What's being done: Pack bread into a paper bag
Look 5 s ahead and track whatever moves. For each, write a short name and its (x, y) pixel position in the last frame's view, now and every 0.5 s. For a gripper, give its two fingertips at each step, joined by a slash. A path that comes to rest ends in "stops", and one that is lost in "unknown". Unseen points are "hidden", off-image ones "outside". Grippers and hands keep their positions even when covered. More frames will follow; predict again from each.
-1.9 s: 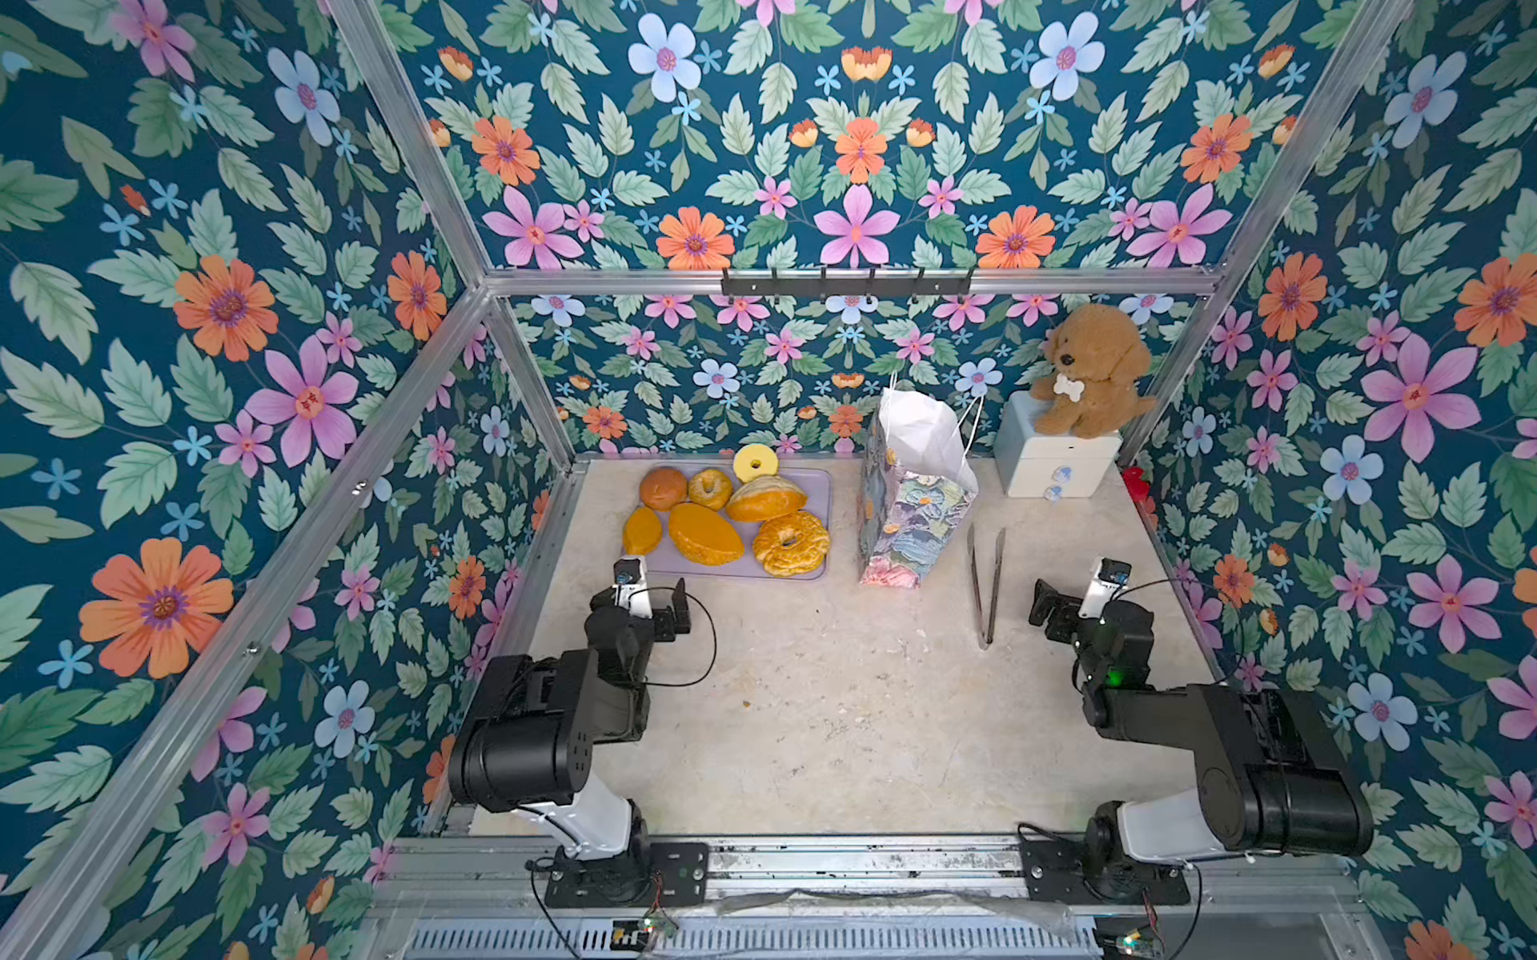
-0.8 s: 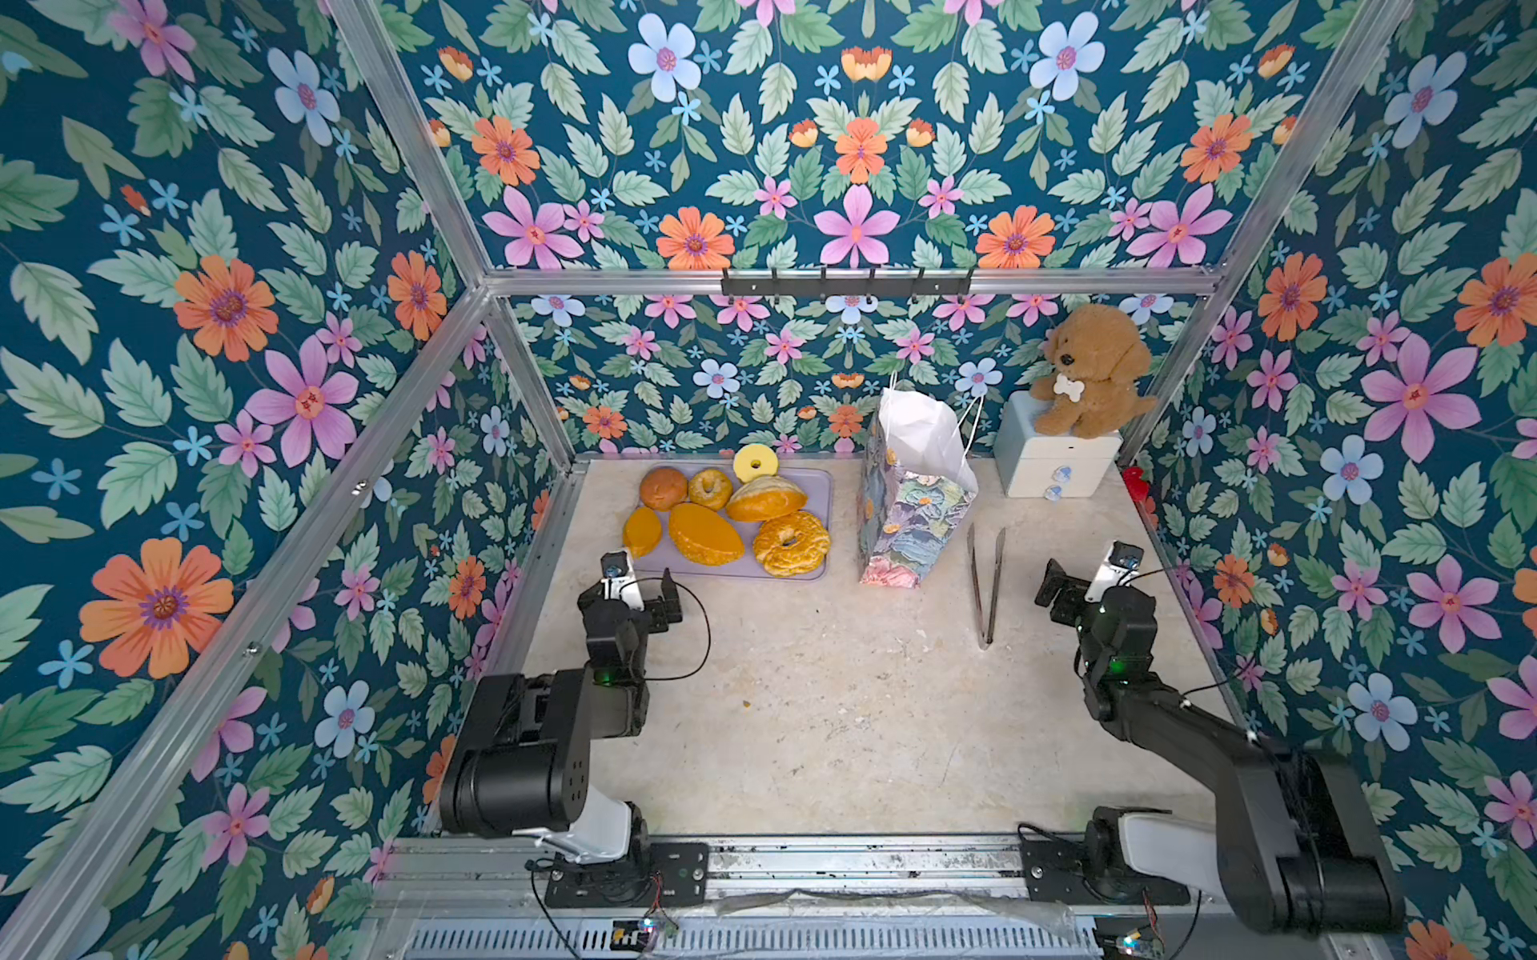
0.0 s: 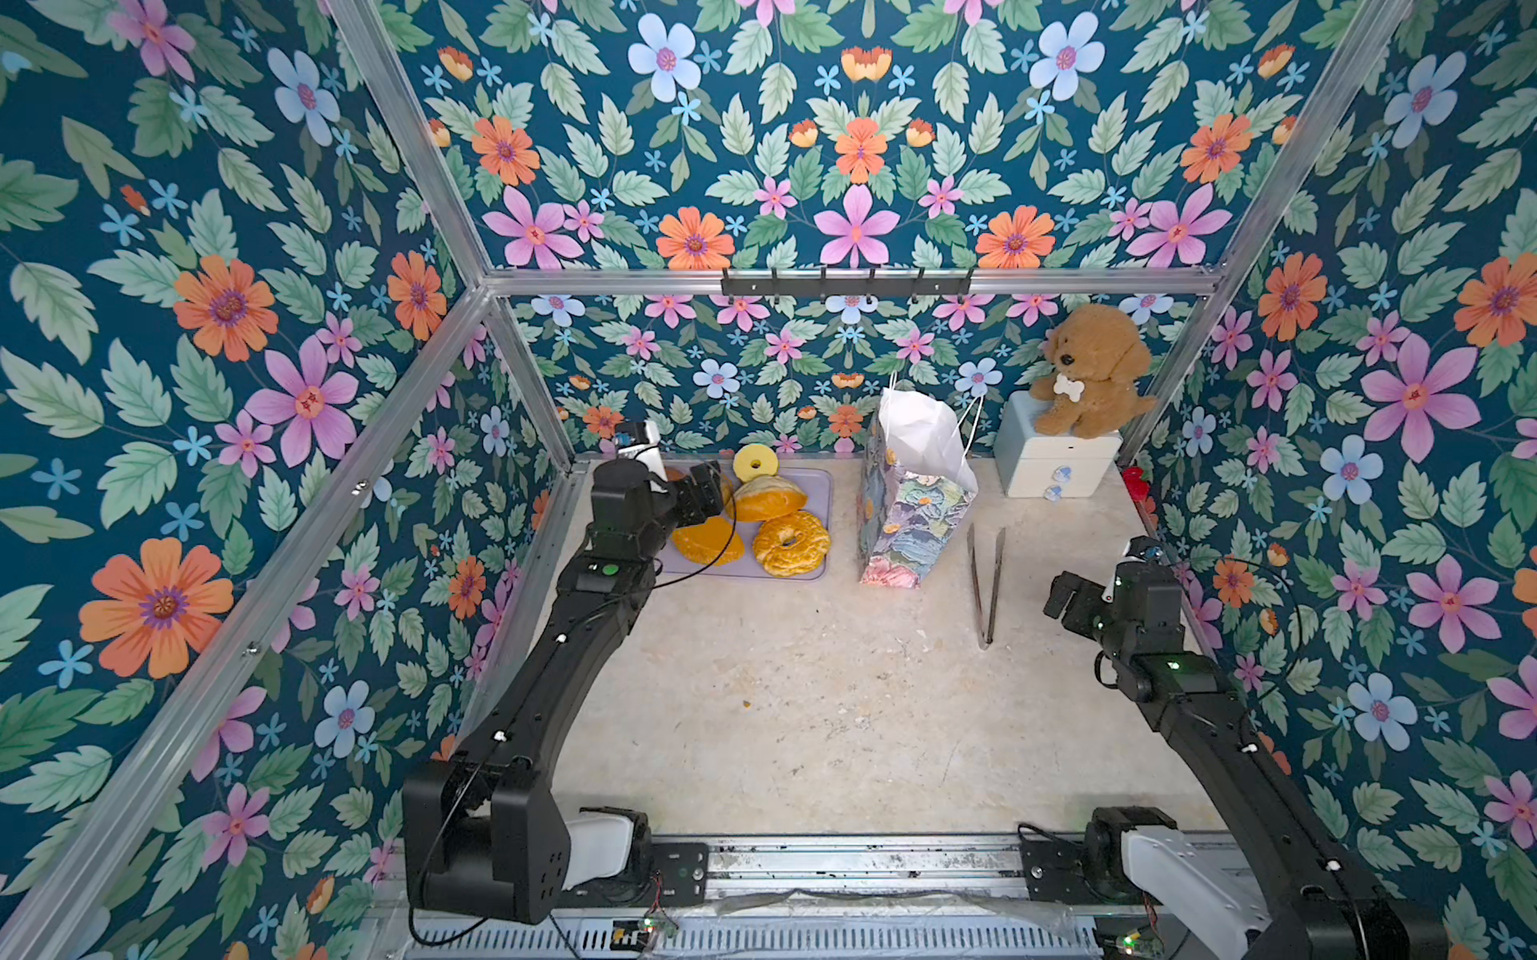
patterned paper bag: (915, 490) (915, 490) (915, 490) (915, 490) (911, 491) (904, 487) (886, 460) (834, 435) (705, 447) (619, 490) (595, 536)
robot's left gripper: (665, 476)/(714, 464) (800, 445)/(844, 438) (872, 446)/(924, 445) (867, 460)/(917, 459) (871, 460)/(910, 460) (876, 463)/(893, 464) (871, 457)/(872, 457) (802, 410)/(804, 410) (653, 443)/(655, 442) (567, 487)/(568, 487) (537, 541)/(539, 541)
robot's right gripper: (1053, 583)/(1113, 606) (1027, 595)/(1084, 615) (1013, 596)/(1069, 614) (1012, 598)/(1067, 616) (1011, 600)/(1066, 618) (1009, 602)/(1064, 620) (1008, 603)/(1062, 622) (989, 593)/(1043, 608) (900, 576)/(950, 576) (842, 575)/(888, 569) (822, 583)/(866, 576)

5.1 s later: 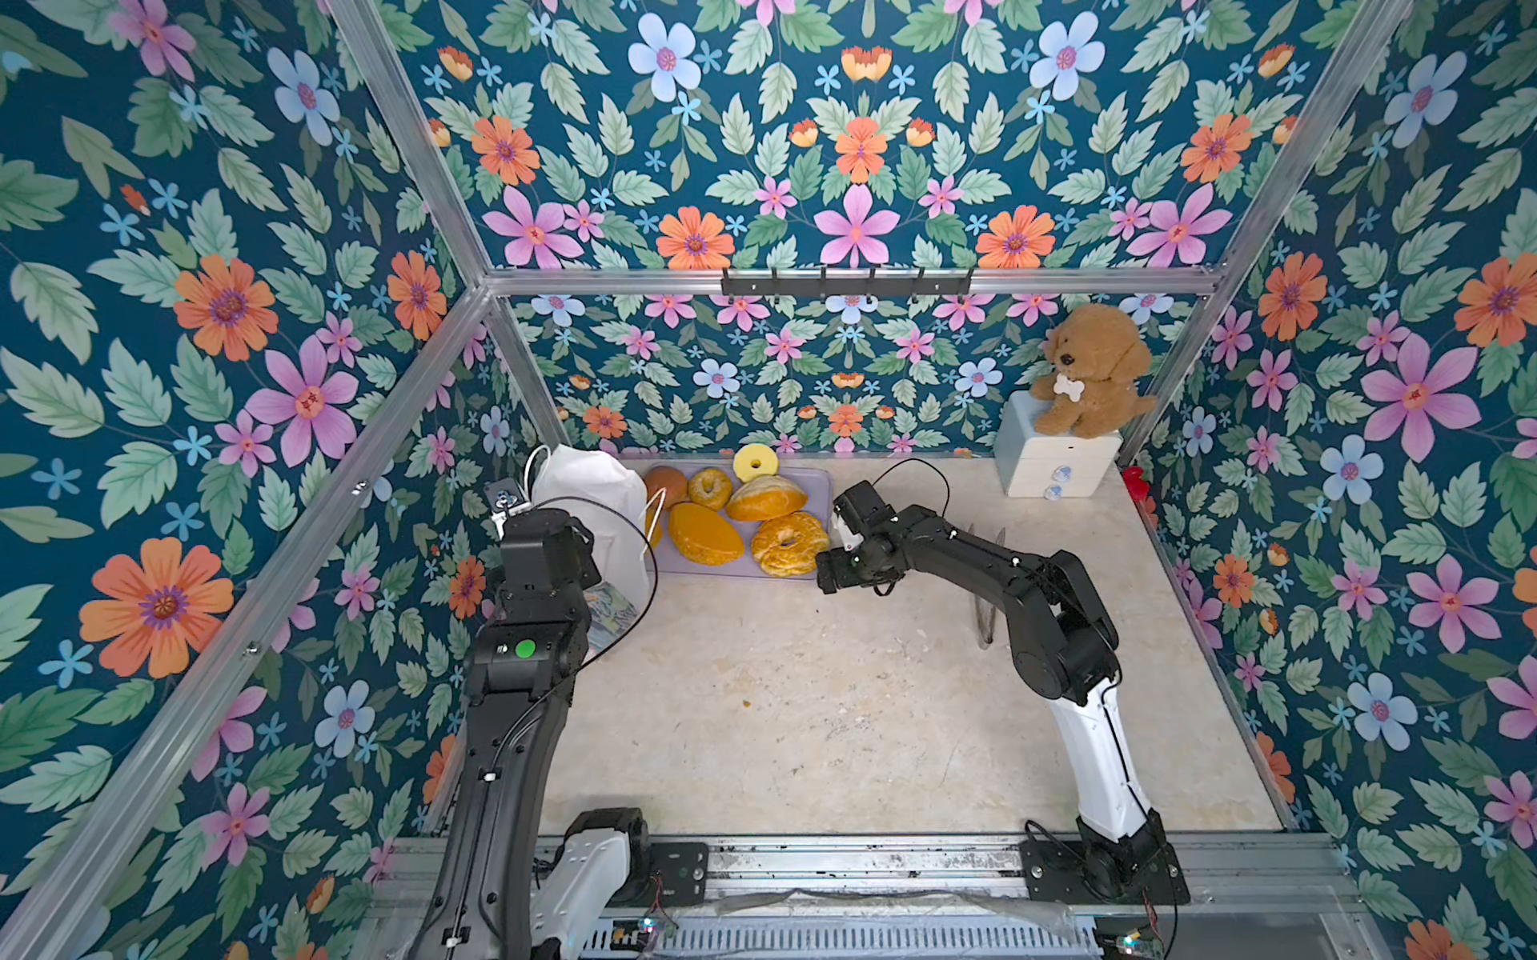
patterned paper bag: (593, 545) (581, 571) (568, 569) (567, 569) (573, 567) (586, 562) (670, 521) (671, 536) stops
lilac tray: (728, 523) (728, 523) (728, 523) (728, 523) (743, 539) (795, 538) (833, 538) stops
large ring-shaped bread: (790, 545) (790, 545) (788, 545) (781, 543) (803, 554) (853, 559) (891, 562) stops
oval bread with pale stripe: (766, 499) (766, 499) (766, 499) (766, 499) (773, 513) (829, 514) (869, 514) stops
large oval orange bread: (704, 535) (704, 535) (704, 535) (704, 535) (719, 555) (771, 550) (812, 545) stops
narrow oval orange bread: (641, 530) (641, 530) (641, 530) (641, 530) (657, 566) (708, 550) (752, 542) stops
round brown bun: (663, 487) (663, 487) (663, 487) (663, 487) (667, 514) (725, 502) (766, 497) stops
small golden pastry: (711, 487) (711, 487) (711, 487) (711, 487) (715, 507) (773, 502) (814, 497) stops
small yellow doughnut: (757, 463) (757, 463) (757, 463) (757, 463) (754, 479) (814, 478) (857, 478) stops
robot's left gripper: (537, 544)/(539, 543) (529, 577)/(531, 576) (539, 579)/(541, 579) (543, 579)/(545, 578) (552, 575)/(553, 575) (578, 565)/(579, 564) (613, 527)/(614, 527) (619, 543)/(620, 543) (614, 551)/(616, 550) (607, 542)/(608, 541) (621, 541)/(622, 541)
robot's right gripper: (822, 583)/(866, 575) (822, 567)/(866, 561) (824, 567)/(865, 561) (820, 565)/(841, 562) (852, 567)/(854, 567) (903, 576)/(905, 577) (938, 580)/(945, 580) (931, 582)/(959, 585) (928, 571)/(964, 575) (942, 572)/(982, 576) (947, 577)/(988, 580)

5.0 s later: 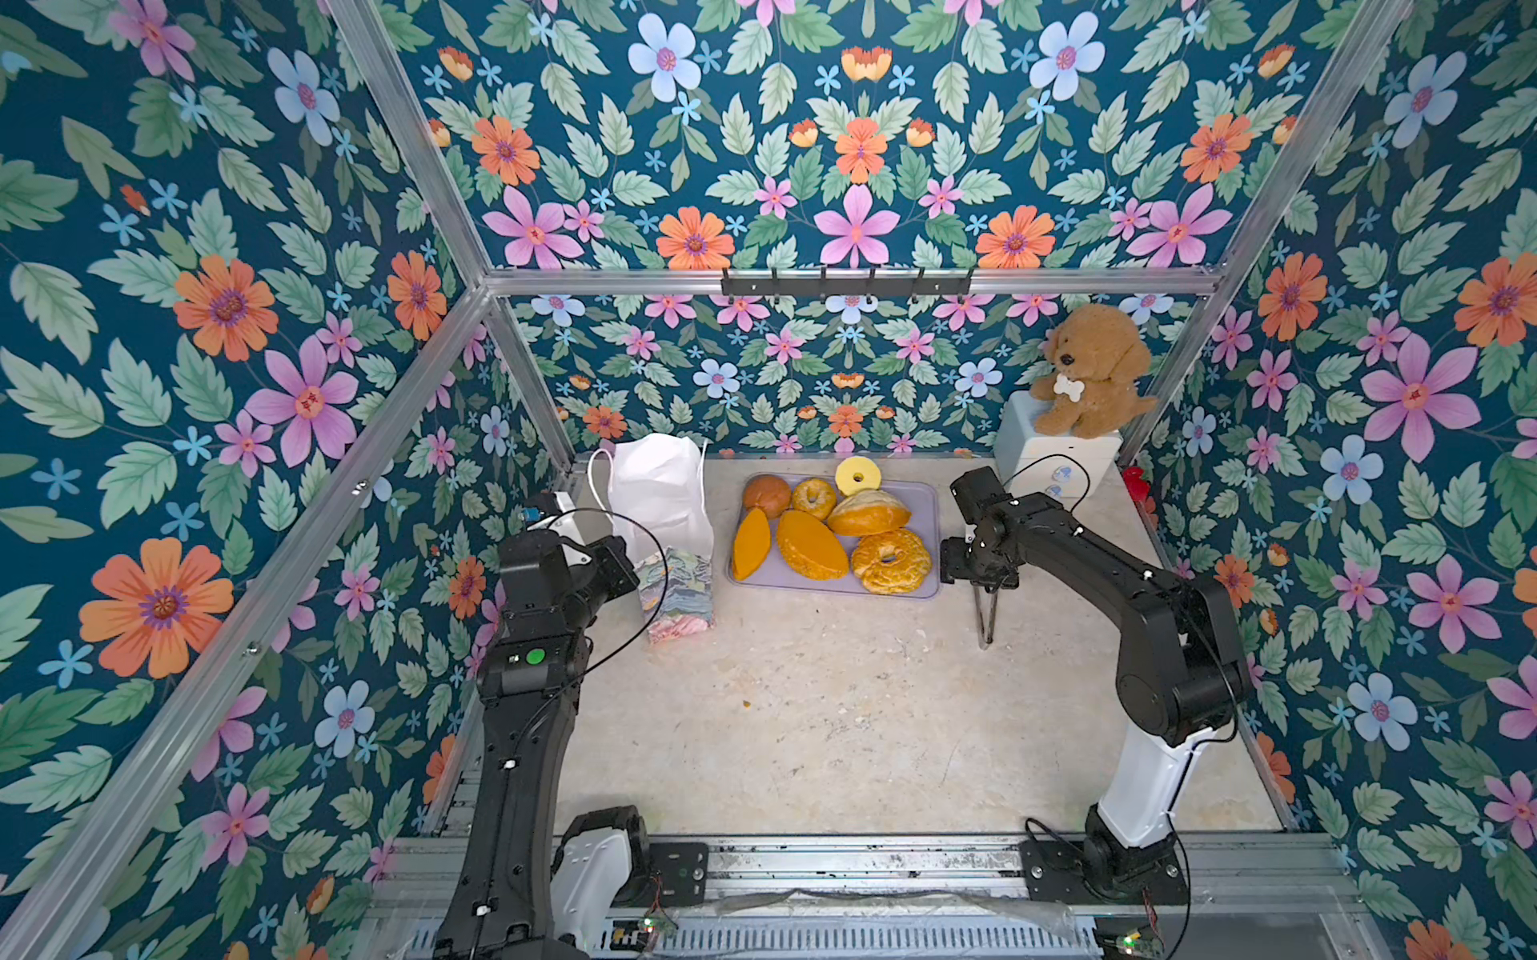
robot's right gripper: (947, 577)/(988, 581) (948, 579)/(990, 582) (953, 584)/(995, 588) (972, 571)/(1016, 577) (983, 582)/(1029, 589) (968, 599)/(1013, 606) (966, 605)/(1009, 610) (962, 594)/(1001, 599) (964, 598)/(1003, 603) (970, 599)/(992, 602) (969, 608)/(986, 611)

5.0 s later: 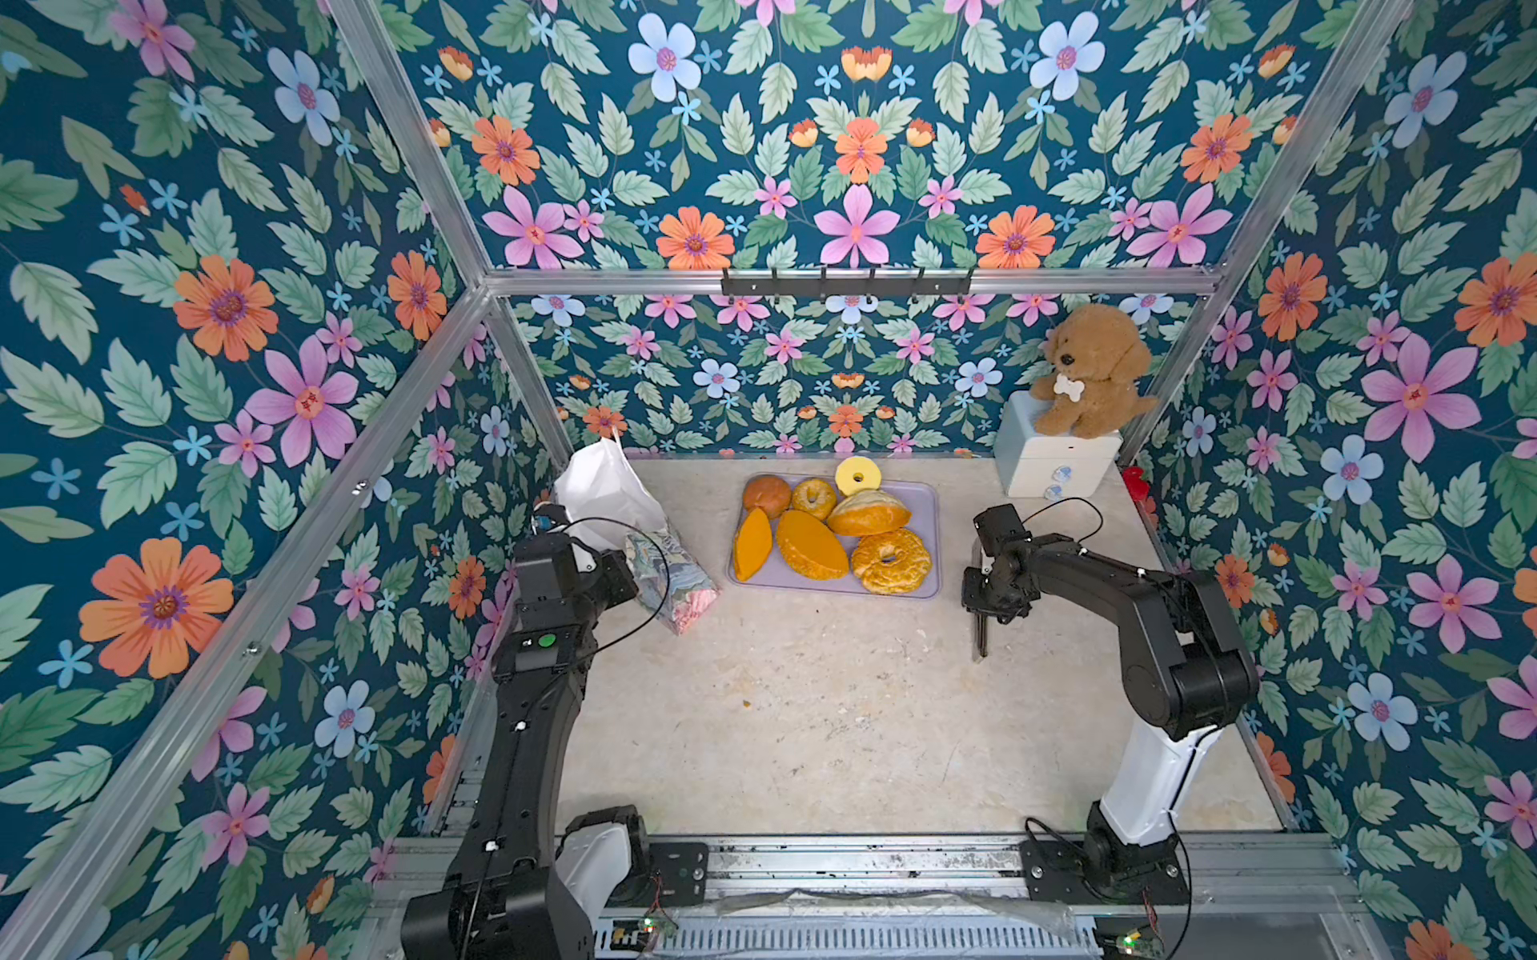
metal tongs: (980, 595) (965, 607) (965, 614) (956, 638) (934, 636) stops
robot's right gripper: (969, 608)/(986, 611) (952, 619)/(967, 624) (952, 623)/(967, 628) (941, 646)/(953, 651) (922, 640)/(931, 649) (914, 640)/(922, 651) (918, 634)/(923, 647) (929, 614)/(932, 628) (933, 630)/(937, 644) stops

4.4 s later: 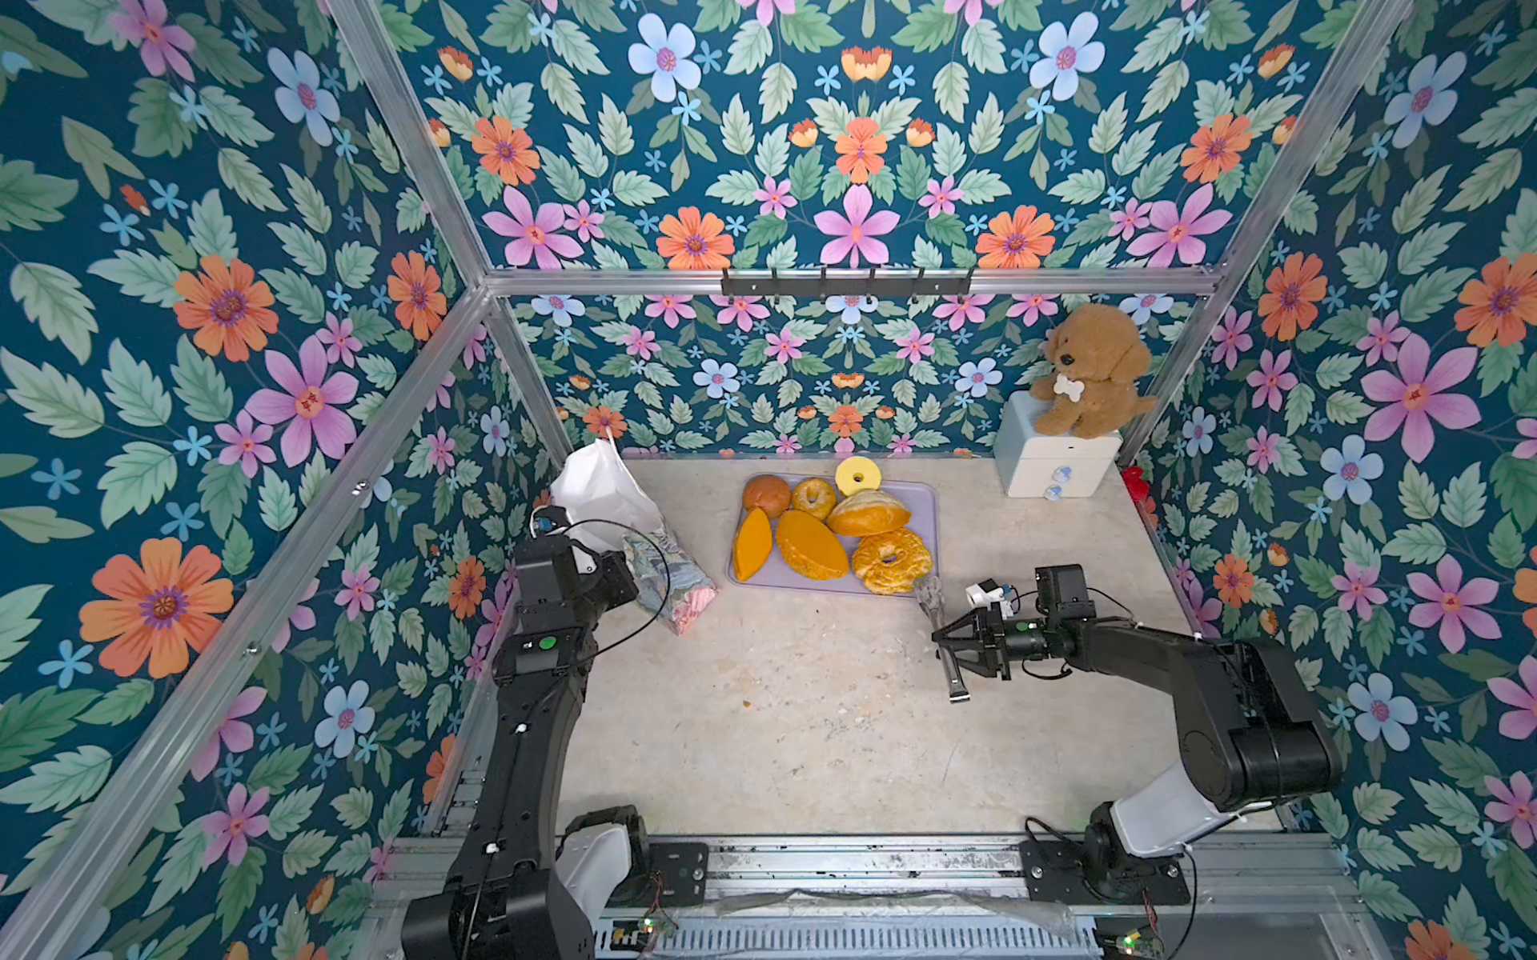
metal tongs: (941, 638) (939, 637) (936, 635) (933, 630) (928, 626) (923, 624) (917, 626) (910, 625) stops
robot's right gripper: (932, 637)/(936, 653) (930, 639)/(933, 655) (928, 635)/(932, 650) (925, 627)/(928, 641) (920, 621)/(923, 637) (916, 628)/(917, 645) (909, 626)/(910, 641) (900, 638)/(903, 653) (897, 621)/(896, 637) stops

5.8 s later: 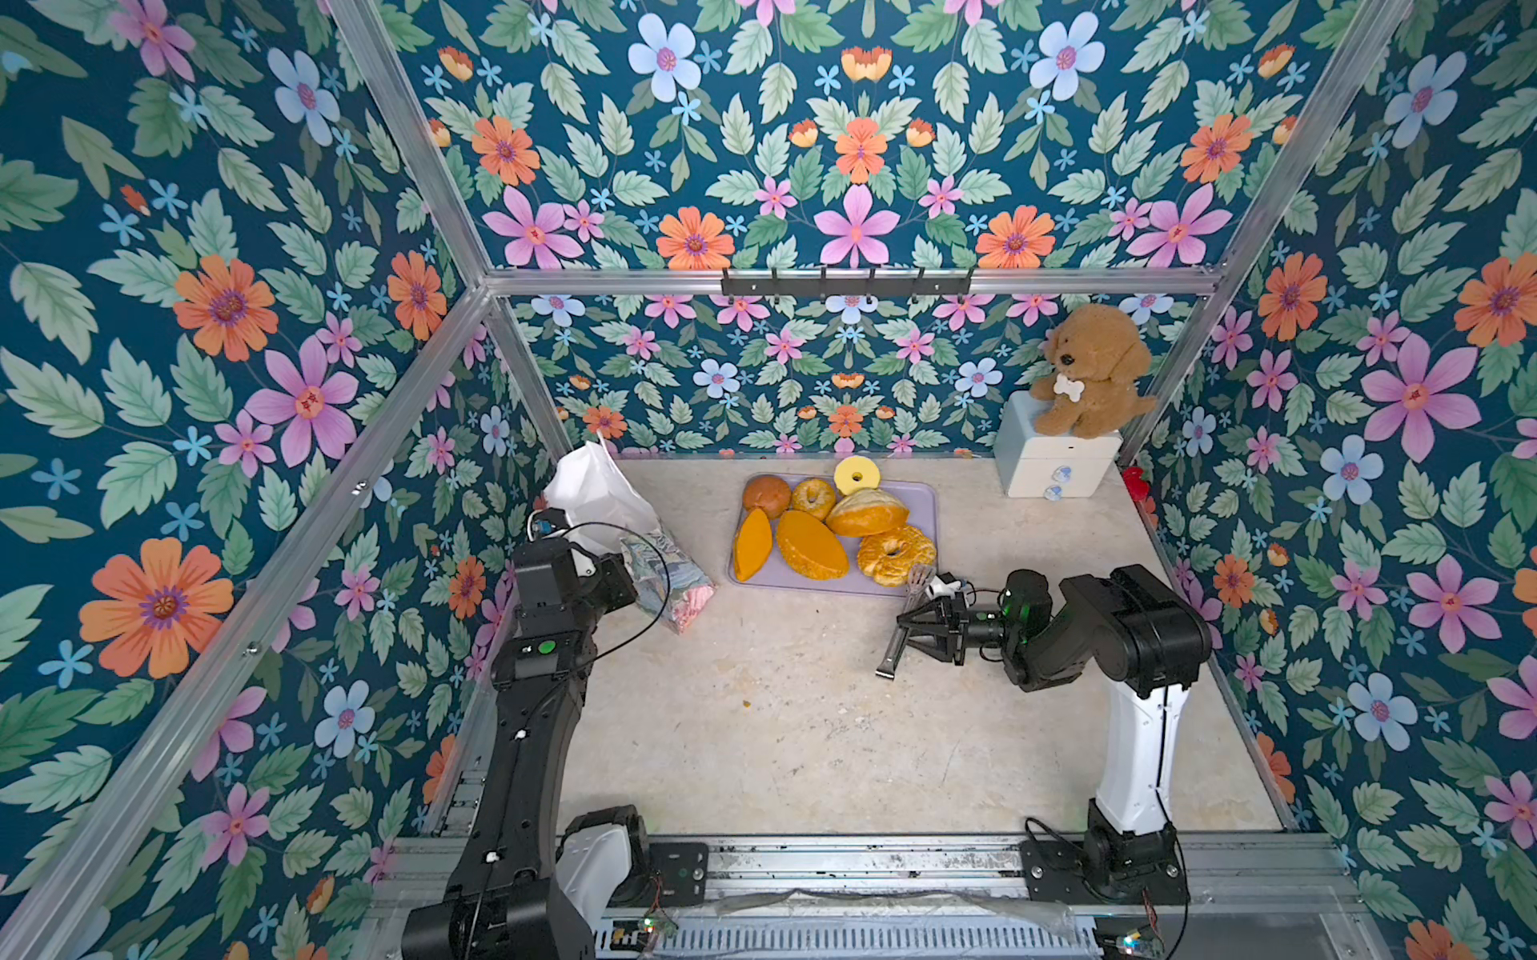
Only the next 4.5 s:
patterned paper bag: (629, 538) (629, 538) (629, 538) (629, 538) (629, 538) (629, 538) (630, 538) (641, 540) (658, 545) (675, 550)
robot's left gripper: (608, 564)/(623, 557) (607, 564)/(623, 557) (606, 563)/(622, 556) (606, 563)/(622, 556) (606, 562)/(621, 556) (606, 562)/(621, 556) (606, 562)/(622, 555) (609, 560)/(623, 554) (629, 529)/(634, 528) (646, 537)/(649, 536)

